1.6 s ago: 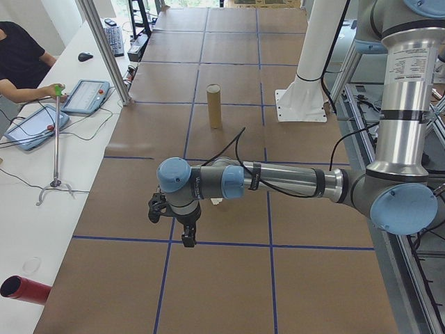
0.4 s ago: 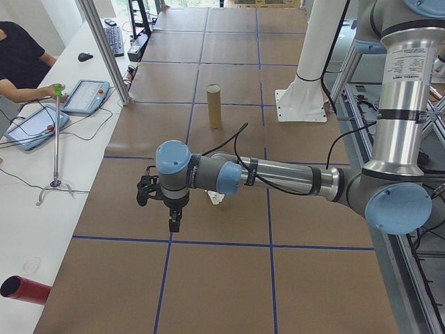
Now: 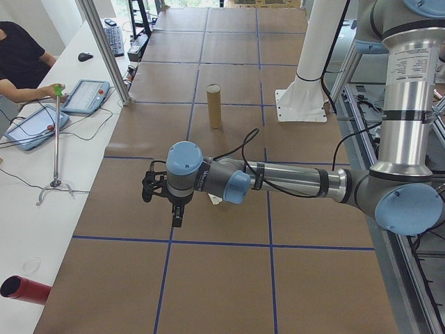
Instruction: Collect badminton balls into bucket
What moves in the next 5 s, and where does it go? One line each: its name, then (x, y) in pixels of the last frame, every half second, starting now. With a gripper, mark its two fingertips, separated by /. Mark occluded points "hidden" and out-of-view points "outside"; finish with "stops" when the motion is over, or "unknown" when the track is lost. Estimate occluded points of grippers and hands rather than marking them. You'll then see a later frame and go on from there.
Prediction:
black robot gripper: (177, 227)/(178, 221) (182, 217)/(185, 211) (190, 209)/(193, 203) (203, 205)/(206, 199) (214, 205)/(215, 197) (221, 207)/(221, 198) (222, 205)/(221, 197) (224, 202)/(221, 196) (226, 199)/(223, 194) (229, 196)/(225, 192) (228, 183)/(225, 179)

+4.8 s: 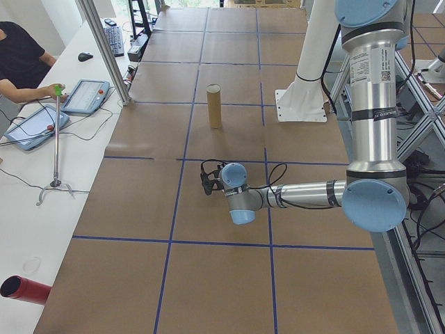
white shuttlecock: hidden hidden hidden (215, 114) (216, 90) (215, 74) (213, 73) (211, 72) (211, 75) (212, 77) (214, 78)
black robot gripper: (230, 195)/(227, 191) (225, 167)/(222, 164) (220, 139)/(218, 137) (217, 113)/(215, 111) (216, 89)/(216, 87) (215, 74)/(216, 71) (213, 73)/(214, 71) (211, 73)/(213, 71) (212, 77)/(214, 75) (213, 78)/(216, 77) (216, 78)/(218, 78)

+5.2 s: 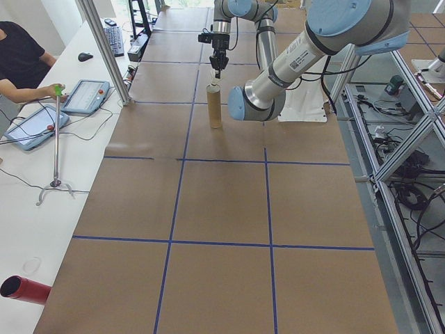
white shuttlecock: (215, 79) (214, 82) (214, 85) (213, 88) (213, 88) (213, 88) (213, 88) hidden (213, 88) stops
black robot gripper: (217, 78)/(219, 78) (216, 78)/(221, 77) (215, 78)/(223, 77) (213, 79)/(223, 78) (198, 93)/(210, 89) (182, 107)/(197, 100) (168, 123)/(184, 114) (154, 152)/(172, 138) (153, 203)/(166, 189) (164, 222)/(174, 210) (177, 238)/(183, 228)

